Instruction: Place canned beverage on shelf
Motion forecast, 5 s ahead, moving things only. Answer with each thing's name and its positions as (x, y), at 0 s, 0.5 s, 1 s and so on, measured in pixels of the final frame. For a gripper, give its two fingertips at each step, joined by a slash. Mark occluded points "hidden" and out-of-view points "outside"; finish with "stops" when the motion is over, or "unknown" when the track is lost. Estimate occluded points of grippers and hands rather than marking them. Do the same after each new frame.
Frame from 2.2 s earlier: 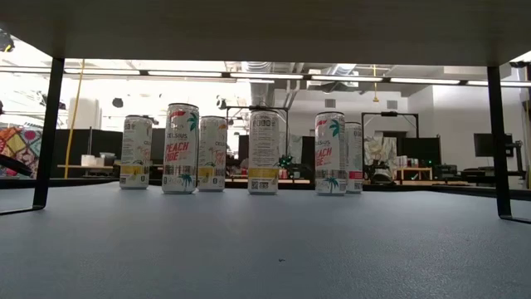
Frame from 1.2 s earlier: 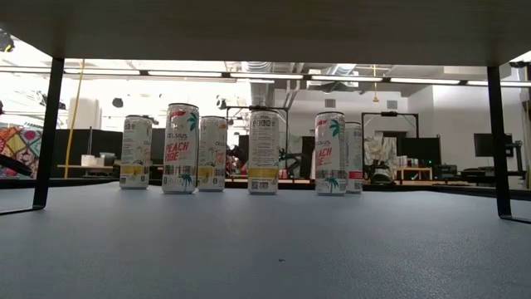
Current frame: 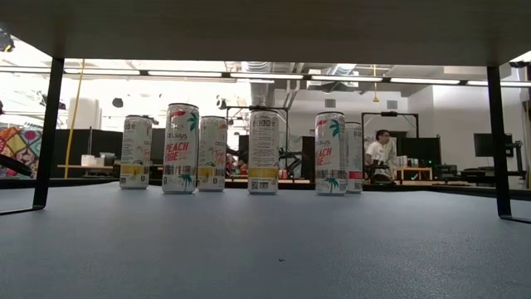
white and yellow Celsius can: (264, 152) (264, 152) (264, 152) (264, 152) (264, 152) (264, 152) (264, 152) (264, 152) (265, 152) (267, 152) (258, 104)
black robot gripper: outside outside outside outside (268, 65)/(281, 70) (257, 88)/(273, 94) (250, 100)/(271, 104) (247, 113)/(273, 114) (247, 126)/(279, 122) (247, 127)/(278, 122) outside

